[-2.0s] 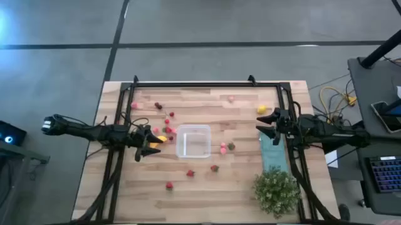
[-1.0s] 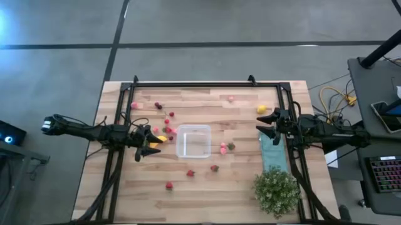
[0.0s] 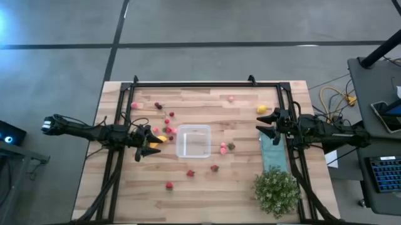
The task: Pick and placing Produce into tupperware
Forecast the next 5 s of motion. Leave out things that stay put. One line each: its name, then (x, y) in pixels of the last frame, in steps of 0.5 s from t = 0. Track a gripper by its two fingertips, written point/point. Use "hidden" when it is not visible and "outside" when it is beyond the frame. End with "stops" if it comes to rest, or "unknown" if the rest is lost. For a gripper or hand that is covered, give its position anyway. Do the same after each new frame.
robot's right gripper: (257, 126)/(257, 119) (257, 126)/(257, 119) (257, 126)/(257, 119) (262, 116)/(259, 112) (268, 91)/(273, 87) (274, 76)/(286, 72) (289, 63)/(299, 64) (291, 46)/(304, 48) (267, 64)/(278, 62) (268, 92)/(278, 90) (270, 106)/(279, 102)

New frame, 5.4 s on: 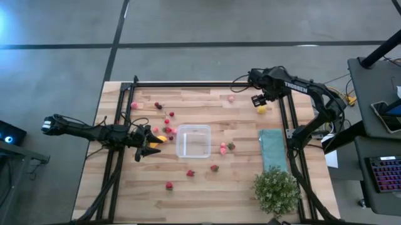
yellow lemon: (261, 109) (261, 109) (261, 109) (263, 111) (262, 112) (263, 110) (263, 110) (264, 109) hidden hidden (266, 102)
robot's right gripper: (266, 103)/(275, 100) (260, 101)/(270, 99) (258, 109)/(267, 106) (261, 112)/(270, 114) (259, 110)/(267, 115) (258, 109)/(266, 114) (261, 106)/(269, 111) (261, 107)/(268, 112) (259, 108)/(267, 113) (261, 106)/(270, 107) (263, 104)/(272, 105)

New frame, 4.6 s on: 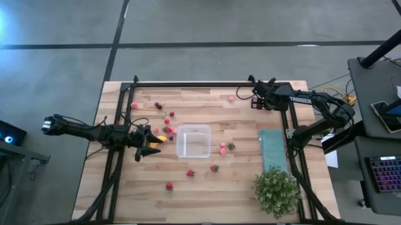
yellow lemon: hidden (266, 102) (266, 100) (265, 97) (265, 95) hidden (265, 91) (266, 93) (267, 95) (268, 97) hidden
robot's right gripper: (261, 106)/(270, 107) (264, 103)/(273, 105) (264, 99)/(271, 104) (264, 97)/(271, 102) (262, 101)/(270, 103) (253, 94)/(259, 100) (269, 84)/(272, 92) (270, 89)/(272, 98) (267, 91)/(269, 100) (269, 93)/(270, 101) (270, 94)/(271, 102)

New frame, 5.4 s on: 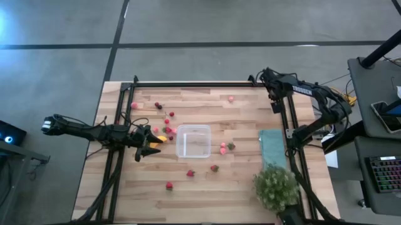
yellow lemon: hidden hidden (273, 102) (271, 103) (271, 104) (272, 104) (271, 105) (269, 105) (253, 106) (229, 108) (211, 114)
robot's right gripper: (271, 96)/(274, 104) (272, 97)/(274, 105) (273, 96)/(276, 104) (269, 99)/(272, 107) (269, 101)/(273, 109) (271, 102)/(275, 109) (271, 103)/(274, 109) (269, 102)/(273, 109) (255, 103)/(262, 108) (220, 106)/(226, 107) (205, 120)/(210, 114)

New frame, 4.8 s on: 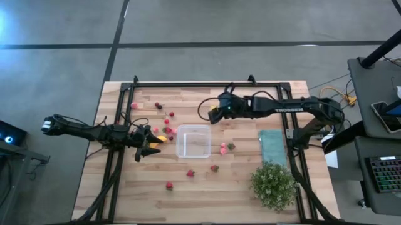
yellow lemon: (214, 109) (206, 122) (197, 135) (188, 148) (185, 149) (185, 150) stops
robot's right gripper: (209, 113)/(215, 110) (197, 138)/(201, 131) (196, 139)/(202, 131) (209, 108)/(219, 101) (222, 97)/(232, 94) (228, 95)/(237, 94) (228, 98)/(237, 96) (228, 100)/(236, 99) (227, 99)/(234, 99) (229, 101)/(234, 101) (224, 103)/(227, 103)

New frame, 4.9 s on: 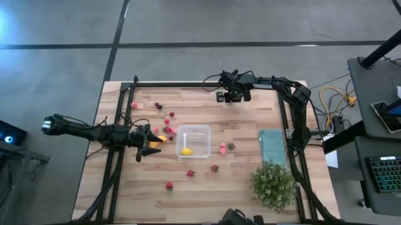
robot's left gripper: (163, 142)/(161, 151) (163, 142)/(161, 151) (163, 143)/(161, 152) (162, 150)/(158, 158) stops
robot's right gripper: (227, 102)/(230, 102) (208, 113)/(210, 112) (193, 138)/(196, 136) (201, 136)/(210, 130) (222, 148)/(229, 139) (241, 139)/(249, 133) (235, 153)/(238, 146) (233, 148)/(233, 139) stops

